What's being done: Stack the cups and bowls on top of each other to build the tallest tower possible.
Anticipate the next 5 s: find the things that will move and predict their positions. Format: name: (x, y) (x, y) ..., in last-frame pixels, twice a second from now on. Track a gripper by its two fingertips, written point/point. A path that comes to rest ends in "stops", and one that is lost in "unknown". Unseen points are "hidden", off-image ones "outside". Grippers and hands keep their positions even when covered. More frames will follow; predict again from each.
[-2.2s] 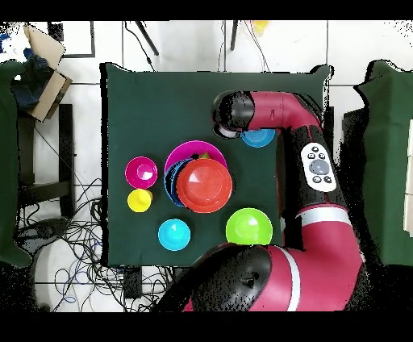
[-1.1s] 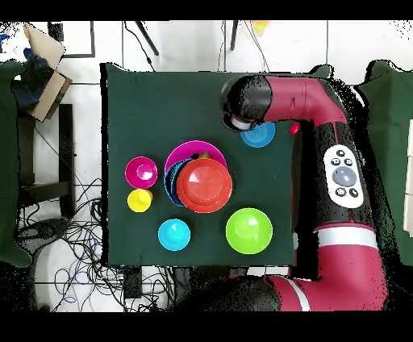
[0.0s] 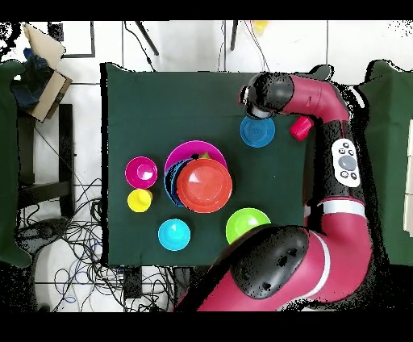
translucent blue cup: (257, 130) (257, 130) (257, 130) (257, 130) (257, 130) (257, 130) (253, 128) (248, 127) (248, 127) (248, 127) hidden
gripper: (247, 98)/(259, 101) (242, 102)/(253, 104) (241, 103)/(253, 105) (244, 98)/(257, 100) (248, 108)/(261, 110) (252, 118)/(264, 120) (241, 127)/(252, 129) (238, 128)/(249, 130) (238, 125)/(250, 127) (235, 115)/(248, 115) (229, 117)/(241, 117)

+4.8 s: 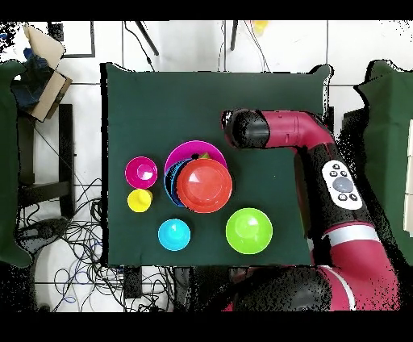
translucent blue cup: hidden (248, 127) (248, 126) (252, 123) (256, 125) (256, 137) (257, 177) (252, 210) (237, 214) (229, 197) (226, 170)
gripper: (232, 115)/(244, 115) (227, 119)/(239, 120) (230, 121)/(233, 121) (236, 118)/(236, 118) (239, 123)/(239, 123) (238, 139)/(238, 139) (239, 175)/(239, 175) (234, 203)/(234, 203) (216, 209)/(216, 209) (208, 191)/(208, 191) (206, 164)/(206, 164)

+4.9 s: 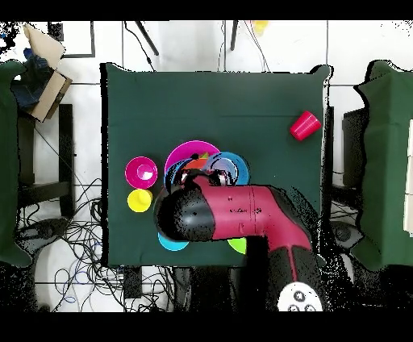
translucent blue cup: (227, 173) (221, 160) (214, 163) (217, 168) (218, 171) stops
gripper: (207, 168)/(207, 168) (203, 155)/(203, 155) (197, 160)/(197, 160) (197, 163)/(211, 165) (200, 164)/(215, 166) (204, 165)/(218, 167) (214, 159)/(229, 161) (242, 149)/(256, 153) (264, 154)/(277, 159) (259, 166)/(272, 169) (251, 178)/(264, 180)

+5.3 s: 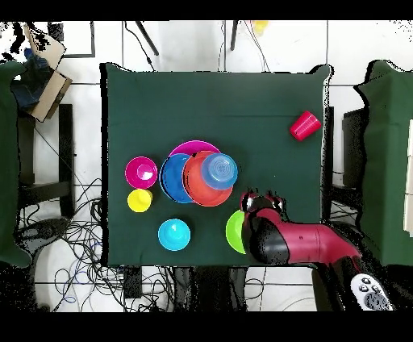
gripper: (254, 189)/(267, 190) (261, 200)/(274, 201) (251, 204)/(264, 205) (247, 203)/(260, 204) (242, 195)/(254, 196) (248, 185)/(261, 185) (259, 175)/(272, 175) (264, 188)/(277, 189) (276, 205)/(289, 207) (263, 206)/(276, 207) (244, 208)/(257, 206)

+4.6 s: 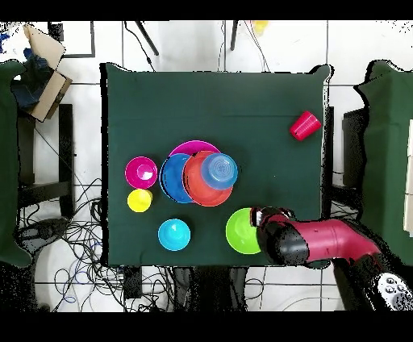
lime green bowl: (249, 231) (249, 231) (248, 232) (247, 233) (247, 234) (247, 234) (247, 234) (247, 234) (243, 234) (240, 245) (238, 252)
gripper: (259, 206)/(272, 206) (242, 208)/(254, 206) (235, 203)/(246, 201) (235, 202)/(246, 200) (244, 207)/(256, 205) (263, 213)/(275, 212) (265, 219)/(278, 218) (265, 229)/(277, 227) (251, 242)/(262, 239) (246, 244)/(257, 242) (247, 247)/(257, 245)

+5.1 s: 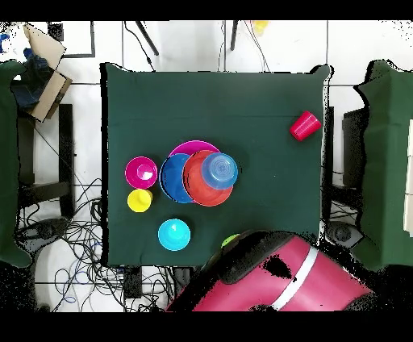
translucent blue cup: (219, 171) (219, 171) (219, 171) (219, 171) (219, 171) (219, 171) hidden hidden hidden (211, 178) (214, 174)
lime green bowl: (237, 252) (241, 250) (256, 242) (258, 220) (252, 197) (238, 167) (213, 150) (204, 150) (215, 150) (240, 132) (241, 126)
gripper: (248, 246)/(258, 244) (257, 254)/(257, 254) (277, 250)/(277, 250) (279, 229)/(279, 229) (280, 207)/(280, 207) (272, 175)/(272, 175) (242, 149)/(242, 149) (230, 151)/(230, 151) (237, 155)/(241, 155) (234, 156)/(249, 157) (235, 156)/(251, 157)

